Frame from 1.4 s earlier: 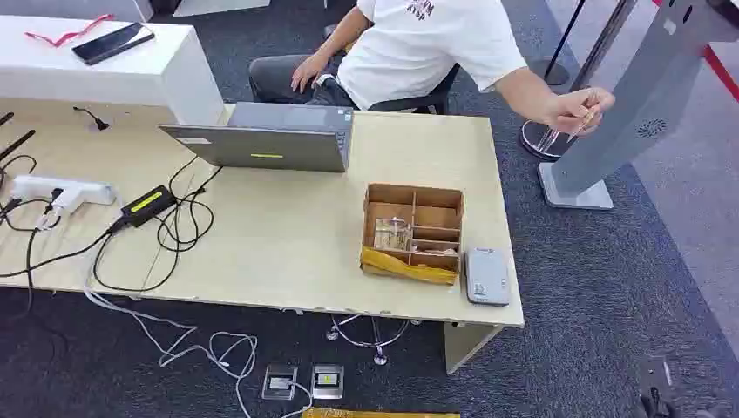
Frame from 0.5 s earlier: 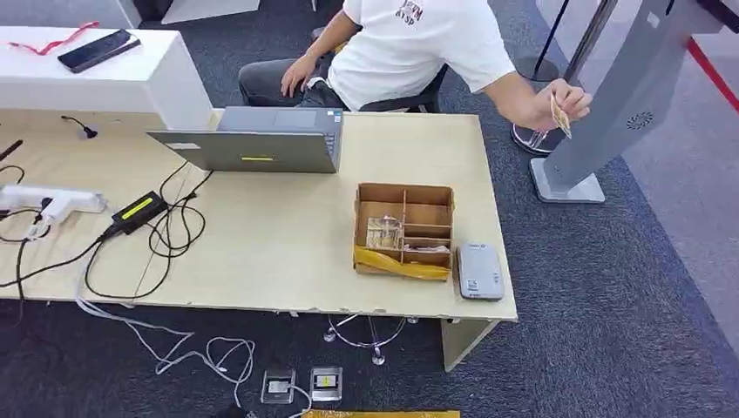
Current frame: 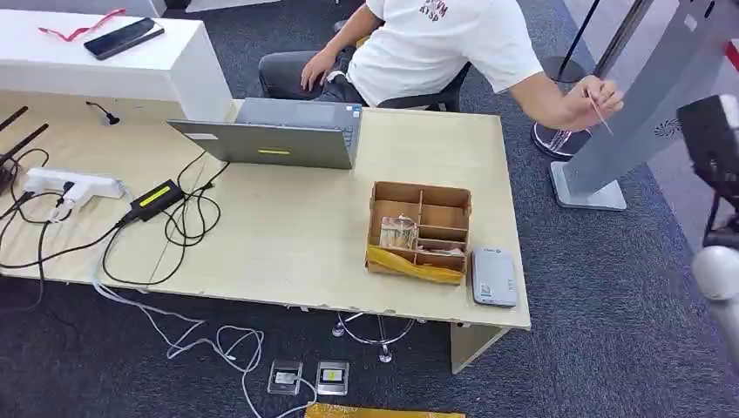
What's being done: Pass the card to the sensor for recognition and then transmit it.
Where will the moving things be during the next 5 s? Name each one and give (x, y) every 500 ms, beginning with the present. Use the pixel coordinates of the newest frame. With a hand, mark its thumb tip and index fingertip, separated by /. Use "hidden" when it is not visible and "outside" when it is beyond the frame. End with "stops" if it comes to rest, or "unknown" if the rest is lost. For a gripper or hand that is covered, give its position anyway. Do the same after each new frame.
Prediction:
yellow printed card: (599, 114) (559, 127) (519, 140) (511, 153) (511, 186) (512, 223) (500, 237) (488, 254) (487, 260) (485, 264) (492, 259)
right robot hand: outside outside (512, 143)/(521, 129) (514, 152)/(521, 135) (513, 186)/(513, 170) (516, 224)/(512, 209) (502, 239)/(495, 226) (491, 257)/(485, 245) (492, 262)/(484, 252) (490, 266)/(482, 255) (497, 262)/(491, 251)
human hand on the right: (591, 104)/(599, 96) (554, 124)/(562, 114) (516, 144)/(525, 131) (472, 148)/(474, 151) (432, 157)/(434, 168) (419, 169)/(426, 177) (417, 169)/(424, 178) (435, 170)/(442, 176) (428, 171)/(433, 178) (424, 172)/(428, 180) (423, 173)/(427, 181)

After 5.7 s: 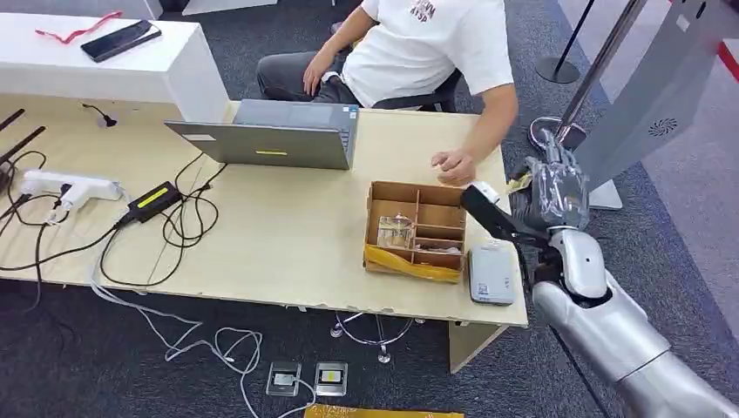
yellow printed card: (518, 184) (505, 118) (466, 112) (416, 127) (385, 149) stops
right robot hand: (520, 189)/(521, 169) (507, 126)/(504, 102) (483, 130)/(484, 90) (478, 161)/(480, 93) (454, 219)/(449, 146) (421, 263)/(424, 188) (428, 271)/(421, 200) (427, 282)/(416, 216) (432, 283)/(419, 221) (441, 276)/(434, 214) (445, 274)/(441, 213)
human hand on the right: (433, 163)/(440, 172) (477, 118)/(487, 121) (464, 112)/(464, 127) (424, 127)/(424, 139) (394, 154)/(395, 164) (396, 156)/(388, 171) (397, 158)/(389, 173) (396, 160)/(389, 174) stops

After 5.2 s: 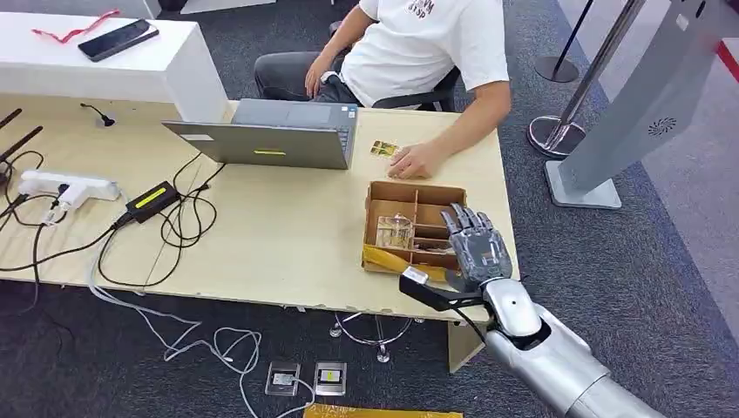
pale printed card: (438, 248) (438, 248) (437, 248) (433, 248) (435, 232) (446, 183) (456, 134) (479, 198) (475, 241) (431, 252) (430, 251)
right robot hand: (447, 274)/(443, 212) (437, 268)/(436, 221) (428, 262)/(429, 232) (430, 256)/(424, 242) (437, 240)/(436, 220) (449, 193)/(450, 169) (461, 146)/(464, 118) (507, 145)/(518, 93) (581, 216)/(600, 160) (696, 395)/(726, 364) outside
human hand on the right: (391, 161)/(389, 174) (391, 161)/(389, 174) (391, 161)/(389, 174) (391, 162)/(389, 174) (397, 160)/(395, 172) (425, 150)/(427, 161) (453, 141)/(458, 150) (478, 188)/(484, 201) (478, 226)/(482, 240) (440, 249)/(439, 259) (442, 247)/(439, 255)

